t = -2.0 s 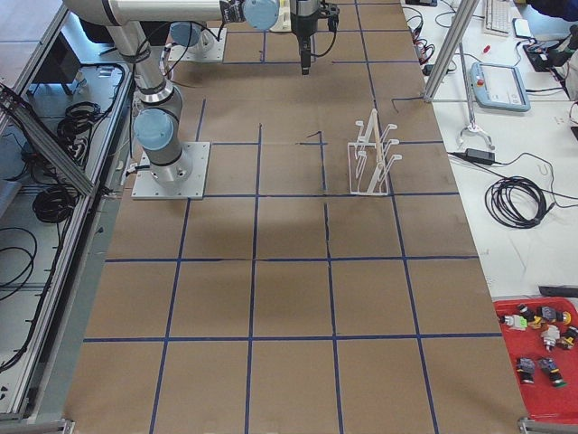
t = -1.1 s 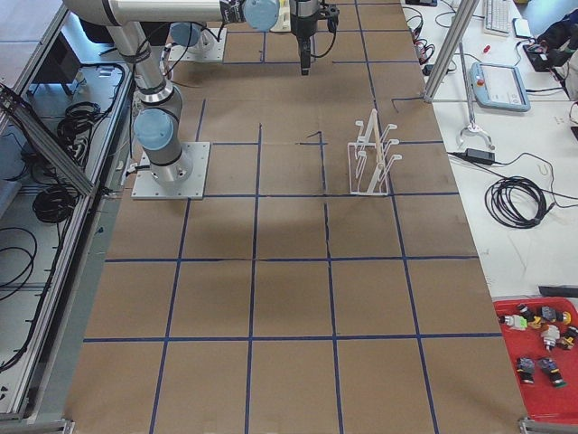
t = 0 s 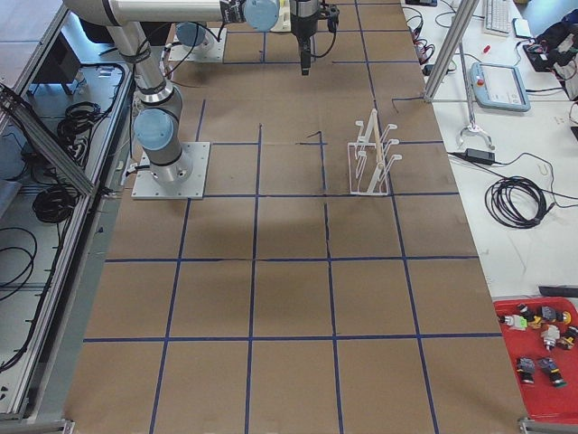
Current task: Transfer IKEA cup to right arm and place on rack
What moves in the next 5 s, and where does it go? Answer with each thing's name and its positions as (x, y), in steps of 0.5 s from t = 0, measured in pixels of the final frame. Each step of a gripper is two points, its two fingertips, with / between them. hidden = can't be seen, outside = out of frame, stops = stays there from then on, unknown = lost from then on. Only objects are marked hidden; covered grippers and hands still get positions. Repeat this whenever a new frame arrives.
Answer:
robot's left gripper: outside outside outside outside/(308, 2) (306, 10)/(307, 20) (305, 14)/(305, 24) (305, 14)/(305, 23) (306, 18)/(306, 19) (306, 8)/(306, 8) outside outside
robot's right gripper: (304, 56)/(305, 74) (304, 57)/(305, 75) (304, 57)/(305, 75) (304, 57)/(305, 75) (304, 57)/(305, 75) (304, 56)/(305, 74) (304, 57)/(305, 75) (304, 57)/(305, 75) (304, 56)/(305, 74) (306, 55)/(307, 73) (323, 43)/(319, 65)

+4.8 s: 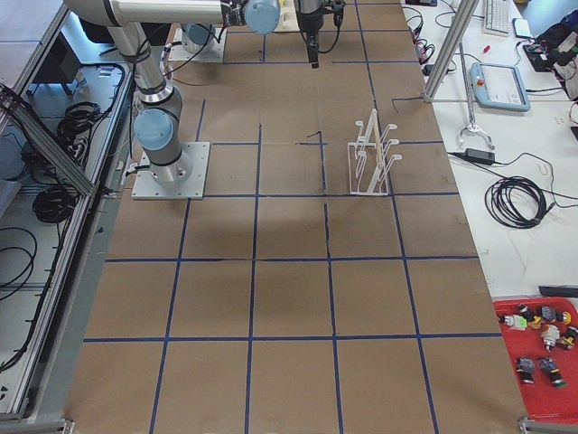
light blue cup: hidden hidden (357, 0) (349, 5) (339, 11) (328, 18) (324, 20) stops
robot's left gripper: outside outside outside outside (334, 13)/(333, 13) (316, 21)/(316, 21) stops
robot's right gripper: (316, 48)/(315, 67) (331, 41)/(321, 63) (333, 35)/(320, 60) (320, 34)/(309, 58) (315, 28)/(304, 51) (316, 31)/(304, 53) (324, 33)/(310, 54) (325, 29)/(310, 48) (325, 24)/(311, 44) (328, 20)/(313, 39) (333, 17)/(318, 36)

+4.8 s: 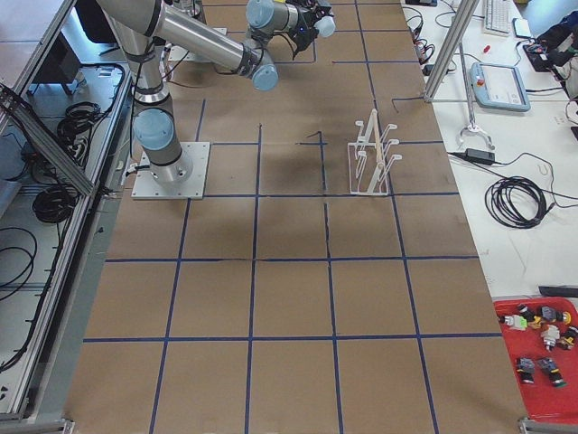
light blue cup: (324, 22) (324, 22) (325, 22) (325, 22) (325, 22) (329, 23) (347, 29) (363, 42) (378, 58) (388, 73) (395, 90)
robot's left gripper: (314, 20)/(313, 20) (314, 20)/(313, 20) (314, 20)/(314, 21) (314, 20)/(314, 20) (318, 18)/(312, 19) (323, 12)/(304, 16) outside/(316, 4) outside outside outside outside
robot's right gripper: (332, 17)/(317, 36) (334, 18)/(318, 36) (333, 19)/(320, 35) (332, 21)/(321, 34) (332, 21)/(321, 34) (334, 18)/(323, 32) (351, 21)/(341, 38) (373, 34)/(365, 53) (389, 53)/(385, 73) (397, 70)/(397, 87) (405, 94)/(407, 109)

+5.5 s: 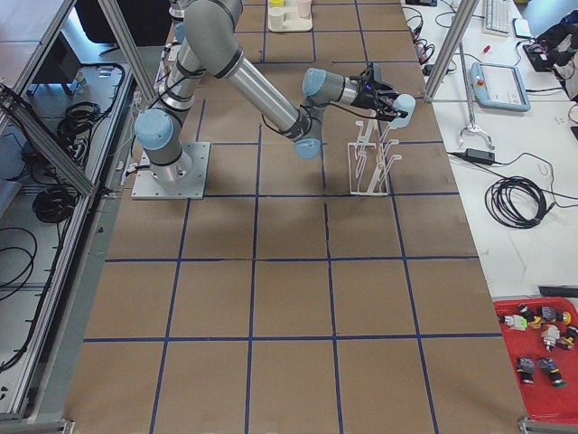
light blue cup: (402, 110) (398, 116) (394, 121) (391, 127) (389, 134) stops
robot's left gripper: outside outside outside outside (280, 6)/(280, 16) (278, 17)/(278, 27) (278, 17)/(277, 26) (280, 17)/(279, 23) (284, 14)/(284, 14) outside outside
robot's right gripper: (405, 99)/(407, 114) (401, 103)/(403, 117) (399, 107)/(401, 122) (398, 104)/(401, 124) (401, 92)/(404, 112) (394, 49)/(399, 68) (369, 31)/(372, 55) (354, 23)/(355, 51) (347, 23)/(343, 53) (346, 24)/(340, 53) (345, 26)/(339, 54)

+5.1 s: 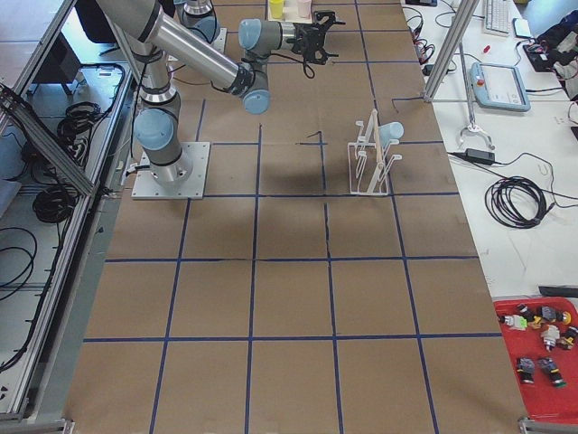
cream white cup: hidden hidden hidden hidden (351, 5) (335, 11) (326, 15) (323, 19) stops
robot's left gripper: outside outside outside outside (341, 3)/(341, 3) (322, 12)/(321, 12) (314, 16)/(314, 16) stops
robot's right gripper: (345, 26)/(339, 54) (344, 24)/(338, 53) (345, 26)/(335, 51) (330, 24)/(320, 46) (327, 22)/(317, 45) (328, 24)/(317, 47) (322, 28)/(310, 49) (319, 21)/(305, 41) (320, 19)/(306, 37) (326, 19)/(311, 36) (332, 18)/(316, 35)

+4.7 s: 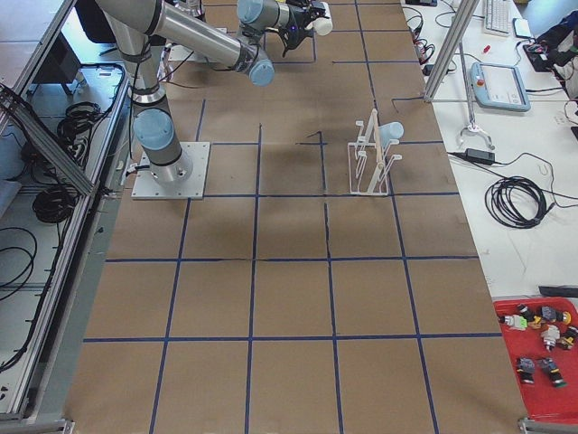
cream white cup: (322, 19) (322, 20) (323, 20) (323, 20) (323, 20) (323, 20) (337, 28) (351, 37) (366, 47) (378, 68) (390, 89)
robot's left gripper: (313, 17)/(312, 18) (313, 17)/(312, 17) (313, 17)/(312, 17) (313, 17)/(312, 17) (313, 16)/(313, 16) (320, 13)/(311, 14) (327, 6)/(306, 9) outside outside (352, 0)/(347, 7) outside/(340, 7)
robot's right gripper: (328, 19)/(313, 36) (334, 18)/(319, 34) (337, 17)/(321, 33) (336, 18)/(322, 33) (335, 19)/(324, 31) (335, 19)/(324, 31) (337, 20)/(326, 32) (354, 27)/(345, 42) (376, 37)/(369, 57) (392, 64)/(387, 85) (399, 87)/(398, 107)

